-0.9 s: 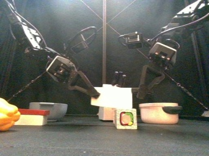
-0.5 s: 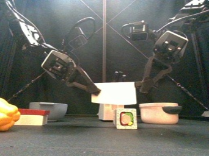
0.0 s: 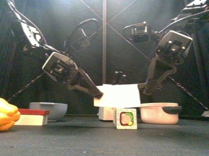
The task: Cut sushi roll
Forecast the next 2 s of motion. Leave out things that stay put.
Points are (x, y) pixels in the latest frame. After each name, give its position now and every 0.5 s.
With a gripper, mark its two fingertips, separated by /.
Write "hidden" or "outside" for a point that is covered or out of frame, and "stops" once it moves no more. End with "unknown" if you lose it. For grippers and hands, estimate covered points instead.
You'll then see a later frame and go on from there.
white cleaver with black handle: (121, 95) (121, 96) (121, 99) (121, 103) (121, 107)
left gripper: (103, 95)/(101, 97) (103, 96)/(101, 98) (103, 98)/(101, 100) (103, 102)/(101, 104) (102, 105)/(100, 107)
right gripper: (146, 95)/(148, 93) (146, 96)/(148, 95) (147, 99)/(149, 98) (148, 104)/(150, 103) (149, 109)/(151, 107)

